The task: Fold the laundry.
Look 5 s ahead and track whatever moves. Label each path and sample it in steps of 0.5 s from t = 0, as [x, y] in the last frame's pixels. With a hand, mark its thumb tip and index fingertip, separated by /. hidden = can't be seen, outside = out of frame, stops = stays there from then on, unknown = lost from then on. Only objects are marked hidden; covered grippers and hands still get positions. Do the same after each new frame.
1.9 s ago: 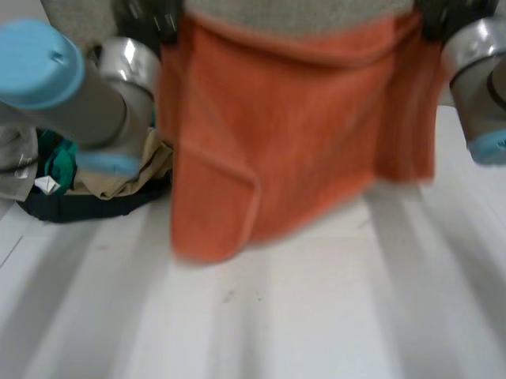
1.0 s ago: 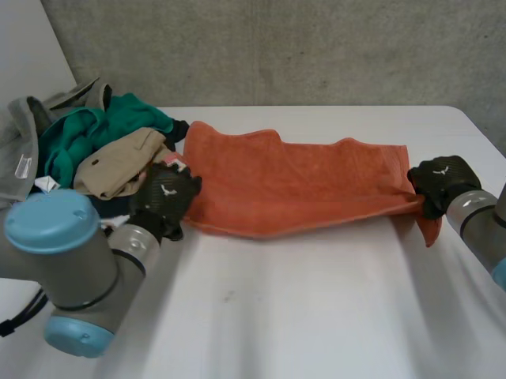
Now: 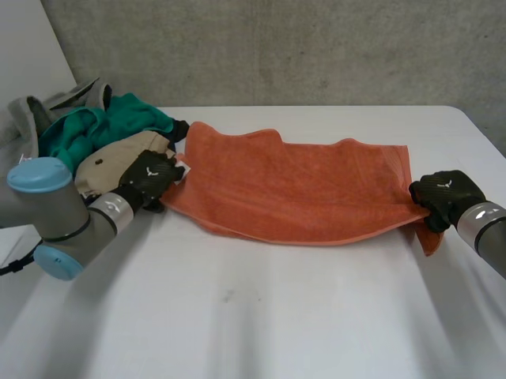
orange towel: [294, 189] [306, 231] [320, 220] [333, 65] [319, 174] [316, 225] [323, 218] [326, 209] stops
left robot hand: [164, 202]/[180, 174] [152, 256]/[169, 230] [142, 298]/[161, 276] outside [152, 268]/[166, 247] [164, 232]/[174, 213] [190, 192]/[197, 171] [197, 177]/[204, 151] [188, 170]/[197, 141] [184, 172]/[195, 134] [183, 175]/[196, 133]
right robot hand: [432, 224]/[414, 196] [461, 258]/[440, 233] [484, 284]/[461, 262] outside [482, 253]/[458, 229] [481, 240]/[456, 217] [464, 202]/[446, 173] [456, 188]/[443, 151] [463, 198]/[448, 154] [464, 187]/[450, 145] [459, 188]/[447, 147]

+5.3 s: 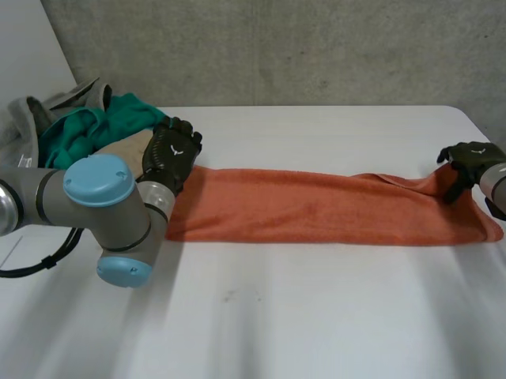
orange towel: [326, 206] [330, 189] [320, 162] [299, 210] [294, 201] [289, 193] [291, 189] [291, 189] [293, 188] [302, 214] [319, 149]
left robot hand: [185, 177]/[198, 137] [179, 162]/[198, 103] [218, 197]/[240, 160] [169, 186]/[182, 158] [176, 206]/[189, 179] [182, 225]/[195, 201] [122, 240]/[150, 186] [172, 188]/[206, 143] [179, 182]/[197, 165] [162, 204]/[179, 181] [160, 101]/[172, 76]
right robot hand: [448, 198]/[440, 159] [435, 109]/[423, 88] [429, 49]/[419, 28] [437, 189]/[421, 170] [434, 207]/[416, 184] [430, 224]/[411, 197] [444, 226]/[427, 197] [440, 232]/[422, 207] [440, 234]/[422, 209] [466, 240]/[442, 217] [490, 125]/[472, 98]

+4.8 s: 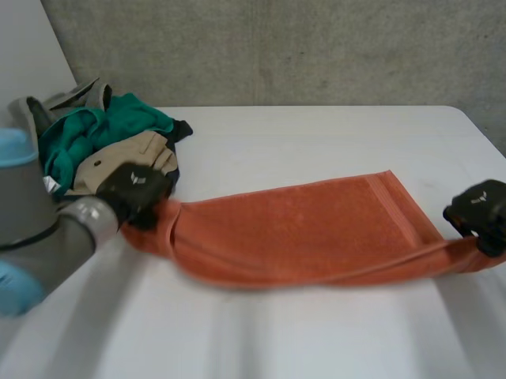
orange towel: [310, 234] [314, 121] [297, 158] [294, 189] [294, 189] [294, 189] [318, 202] [328, 138] [329, 180] [330, 221] [331, 224]
left robot hand: [152, 223]/[167, 197] [173, 84]/[182, 60] [180, 169]/[193, 138] [165, 215]/[189, 169] [151, 259]/[176, 206] [154, 246]/[170, 215] [93, 182]/[106, 159] [152, 73]/[160, 49] [150, 164]/[162, 141] [148, 255]/[163, 234] [164, 230]/[176, 208]
right robot hand: [485, 246]/[457, 224] [476, 99]/[463, 72] [449, 172]/[433, 148] [441, 222]/[422, 196] [438, 227]/[419, 201] [438, 233]/[417, 205] outside [504, 96]/[499, 77] outside outside [498, 225]/[493, 205]

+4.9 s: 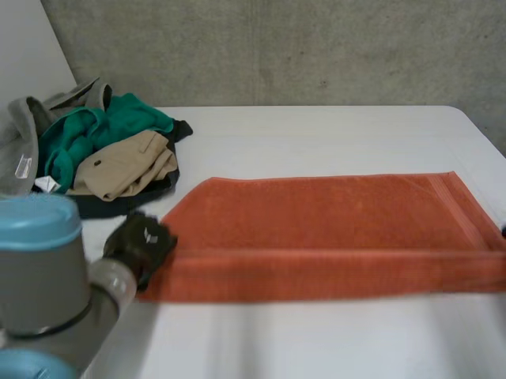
orange towel: [330, 241] [331, 148] [326, 81] [319, 198] [326, 206] [330, 211] [338, 214] [371, 221] [364, 219] [320, 221] [334, 223]
left robot hand: [160, 265]/[174, 243] [169, 111]/[175, 87] [146, 90]/[151, 68] [159, 225]/[169, 203] [172, 195]/[179, 174] [185, 185]/[194, 148] [195, 189]/[210, 130] [187, 201]/[207, 135] [174, 208]/[195, 137] [193, 209]/[216, 141] [232, 211]/[259, 145]
right robot hand: [504, 253]/[504, 233] [484, 125]/[469, 102] [504, 93]/[494, 65] [494, 231]/[469, 207] [471, 200]/[451, 175] [475, 205]/[452, 167] [491, 229]/[463, 172] outside [403, 175]/[379, 148] [282, 243]/[258, 215] [419, 237]/[399, 211]

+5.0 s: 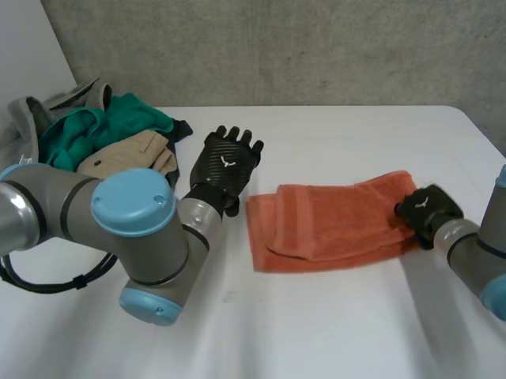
orange towel: [334, 223] [299, 226] [300, 226] [300, 227] [300, 227] [336, 194] [379, 153] [416, 156] [452, 158] [474, 159] [474, 159]
left robot hand: [232, 211]/[259, 145] [196, 208]/[220, 141] [264, 221]/[288, 154] [263, 238]/[288, 175] [253, 237]/[287, 163] [255, 227]/[292, 148] [259, 216]/[296, 134] [248, 184]/[281, 96] [238, 153]/[265, 57] [136, 126]/[148, 47] [65, 131]/[71, 100]
right robot hand: [419, 237]/[399, 211] [258, 267]/[230, 240] [328, 233]/[305, 177] [352, 230]/[329, 168] [337, 265]/[324, 200] [369, 221]/[360, 173] [414, 155]/[409, 130] [433, 137]/[426, 93] [451, 120]/[444, 56] [396, 184]/[363, 111] [374, 258]/[325, 192]

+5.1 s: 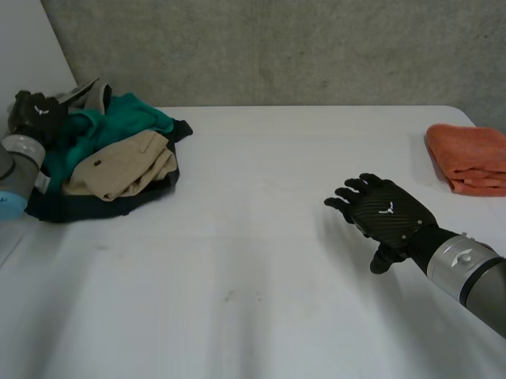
green towel: [96, 136] [76, 93] [210, 134] [270, 224] [278, 245] [282, 240] [292, 228] [307, 207] [326, 260] [331, 270] [329, 270]
grey towel: [36, 134] [33, 146] [52, 139] stops
left robot hand: [58, 133]/[65, 112] [25, 33]/[32, 9] [249, 94]/[265, 62] [241, 146]/[264, 73] [206, 188]/[227, 136] [195, 214]/[215, 183] [208, 219]/[230, 182] [201, 190]/[219, 163] [194, 258]/[213, 228] [194, 275]/[223, 221] [189, 257]/[214, 207]
right robot hand: [377, 268]/[327, 202] [377, 268]/[327, 203] [400, 255]/[359, 188] [405, 243]/[370, 171] [358, 252]/[328, 204] [345, 249]/[319, 219] [401, 219]/[376, 189] [445, 193]/[421, 161] [456, 215]/[435, 187] [440, 238]/[411, 179] [419, 263]/[384, 199]

